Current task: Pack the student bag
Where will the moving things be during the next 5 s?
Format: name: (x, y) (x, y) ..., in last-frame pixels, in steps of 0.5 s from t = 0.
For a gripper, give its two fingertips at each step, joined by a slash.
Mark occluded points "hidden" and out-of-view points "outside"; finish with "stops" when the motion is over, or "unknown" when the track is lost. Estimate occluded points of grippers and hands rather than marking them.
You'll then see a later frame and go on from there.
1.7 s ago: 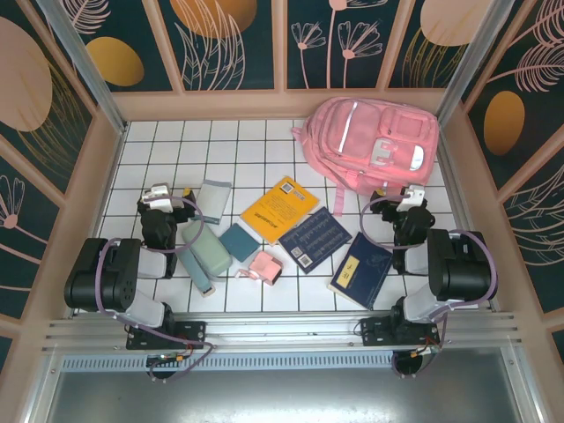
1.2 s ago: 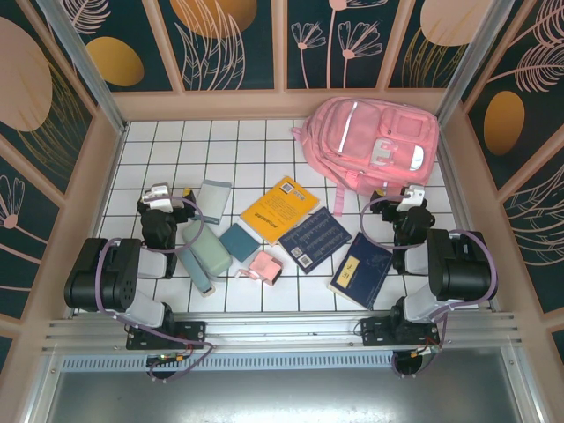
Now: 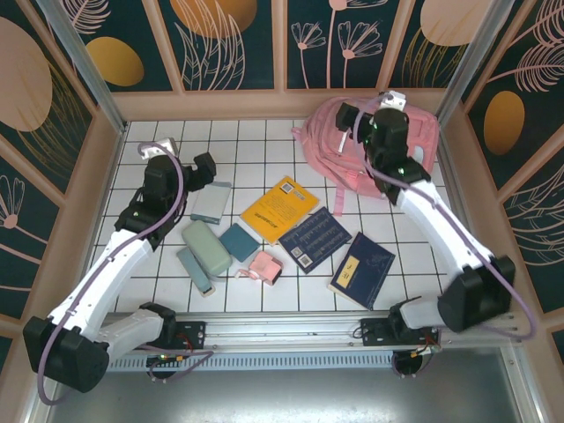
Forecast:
pink backpack: (370, 146) (370, 146) (370, 146) (369, 147) (360, 152) (348, 158) (344, 168) (344, 172) (343, 165) (342, 156) (349, 150)
robot's left gripper: (172, 169)/(204, 157) (181, 204)/(212, 196) (183, 208)/(214, 200) (184, 207)/(215, 200) (190, 206)/(220, 199) (240, 143)/(263, 131) (274, 154)/(289, 140) (289, 147)/(289, 146) (279, 146)/(280, 144) (264, 138)/(264, 135) (301, 156)/(303, 152)
robot's right gripper: (347, 107)/(378, 117) (316, 127)/(336, 133) (332, 128)/(350, 135) (332, 123)/(344, 128) (331, 132)/(331, 132) (335, 127)/(335, 127) (329, 141)/(329, 141) (332, 137)/(346, 138) (368, 188)/(369, 188) (336, 220)/(336, 220) (371, 193)/(383, 205)

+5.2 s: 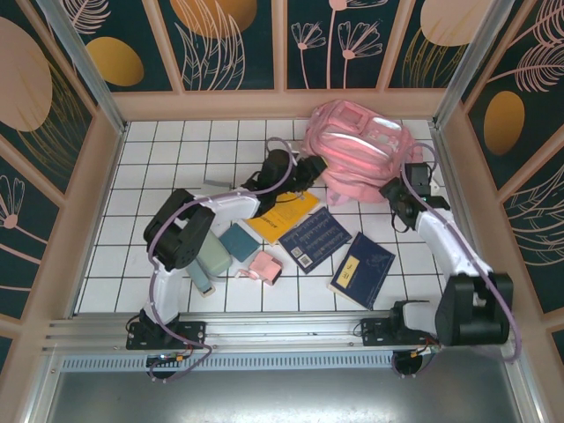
pink backpack: (362, 151) (374, 149) (376, 151) (380, 149) (375, 149) (364, 150) (353, 152) (349, 152) stops
robot's left gripper: (323, 169)/(326, 164) (345, 184)/(348, 180) (351, 187)/(354, 184) (332, 186)/(345, 180) (279, 171)/(296, 170) (283, 172)/(290, 171) (291, 176)/(298, 172) (296, 172)/(297, 166) (296, 174)/(295, 167) (296, 176)/(295, 171) (301, 182)/(299, 173)
robot's right gripper: (390, 191)/(405, 208) (374, 196)/(378, 225) (372, 190)/(371, 216) (390, 192)/(390, 194) (388, 175)/(389, 177) (383, 166)/(384, 169) (382, 162)/(382, 165) stops

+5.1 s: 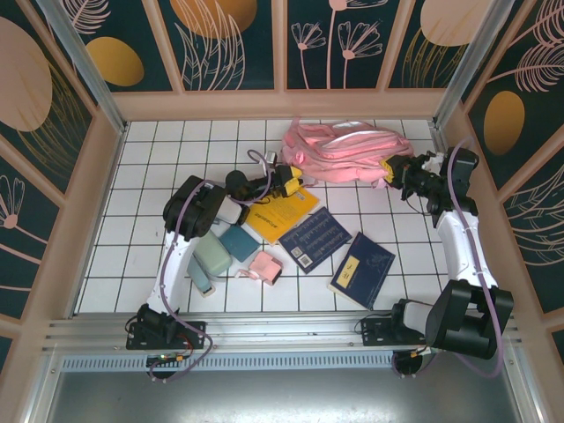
pink backpack: (347, 152) (347, 152) (347, 152) (347, 152) (347, 151) (347, 152) (347, 152) (345, 152) (347, 154) (354, 156) (361, 157)
robot's left gripper: (301, 181)/(300, 173) (301, 179)/(300, 172) (302, 172)/(302, 167) (301, 173)/(301, 168) (301, 170)/(301, 165) (298, 174)/(298, 170) (298, 174)/(298, 170) (297, 175)/(297, 172) (298, 175)/(299, 172) (276, 140)/(295, 137) (276, 156)/(297, 150)
robot's right gripper: (381, 162)/(380, 165) (381, 162)/(380, 165) (381, 161)/(380, 164) (382, 160)/(381, 162) (382, 159)/(381, 162) (382, 160)/(382, 163) (382, 160)/(382, 163) (381, 162)/(381, 165) (380, 166)/(379, 169) (392, 184)/(393, 187) (394, 193)/(395, 196)

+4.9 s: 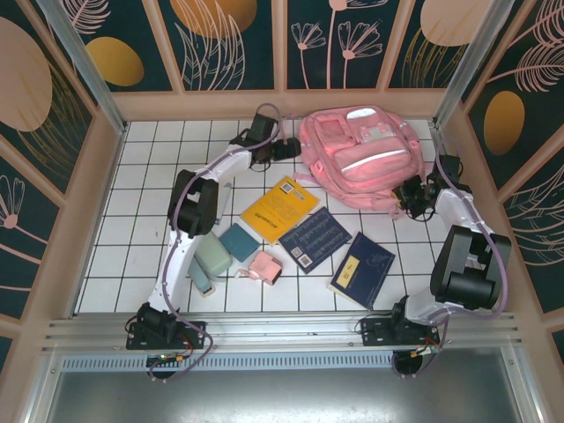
pink backpack: (361, 158) (360, 156) (360, 155) (335, 155) (311, 154) (305, 154) (312, 153) (314, 152) (316, 152) (316, 153) (309, 154)
robot's left gripper: (273, 154)/(295, 149) (285, 155)/(302, 146) (301, 150)/(306, 146) (286, 156)/(286, 156) (258, 153)/(258, 152) (256, 160)/(256, 160) (268, 151)/(268, 151) (270, 153)/(270, 152) (272, 152)/(272, 152) (271, 155)/(271, 155) (262, 159)/(262, 158)
robot's right gripper: (394, 194)/(395, 197) (393, 194)/(394, 196) (387, 193)/(388, 196) (383, 185)/(384, 189) (369, 141)/(378, 157) (343, 136)/(361, 140) (288, 210)/(304, 206) (286, 198)/(307, 196) (289, 183)/(306, 182) (297, 182)/(297, 182) (306, 194)/(307, 194)

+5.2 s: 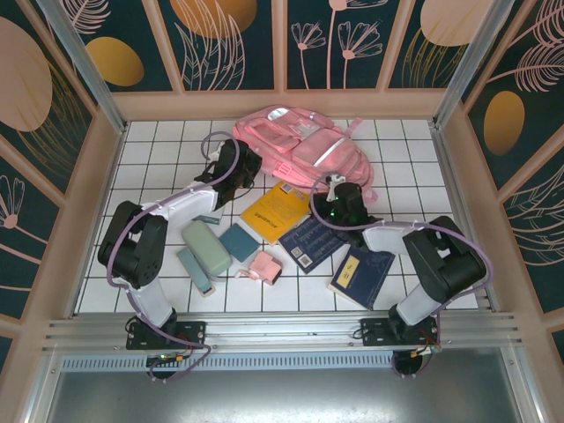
robot's left gripper: (255, 159)/(255, 159) (247, 166)/(247, 166) (249, 164)/(249, 164) (244, 141)/(266, 125) (231, 187)/(249, 168) (256, 187)/(265, 170) (263, 179)/(263, 179) (252, 178)/(252, 177) (251, 177)/(251, 177) (239, 172)/(249, 157) (241, 178)/(254, 162)
robot's right gripper: (312, 197)/(312, 197) (335, 201)/(335, 201) (348, 194)/(348, 194) (303, 195)/(303, 195) (279, 200)/(279, 200) (273, 200)/(273, 200) (271, 203)/(271, 203) (285, 212)/(285, 212) (310, 208)/(311, 208) (308, 213)/(308, 213) (282, 207)/(282, 207)

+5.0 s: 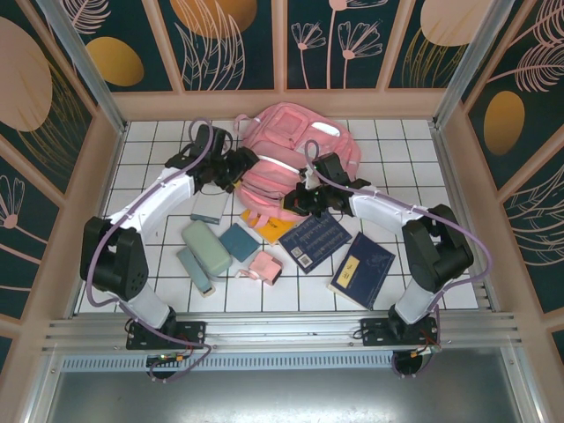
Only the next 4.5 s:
robot's left gripper: (241, 179)/(255, 163) (261, 193)/(272, 178) (262, 197)/(272, 182) (263, 199)/(272, 185) (268, 185)/(268, 185) (258, 177)/(258, 176) (264, 189)/(275, 175) (268, 197)/(278, 183) (273, 184)/(273, 184) (263, 171)/(263, 170)
robot's right gripper: (282, 207)/(282, 207) (282, 207)/(282, 207) (282, 207)/(282, 207) (280, 207)/(280, 207) (277, 204)/(277, 204) (294, 208)/(294, 208) (297, 207)/(297, 207) (291, 204)/(291, 204) (295, 203)/(295, 203) (326, 200)/(326, 200)

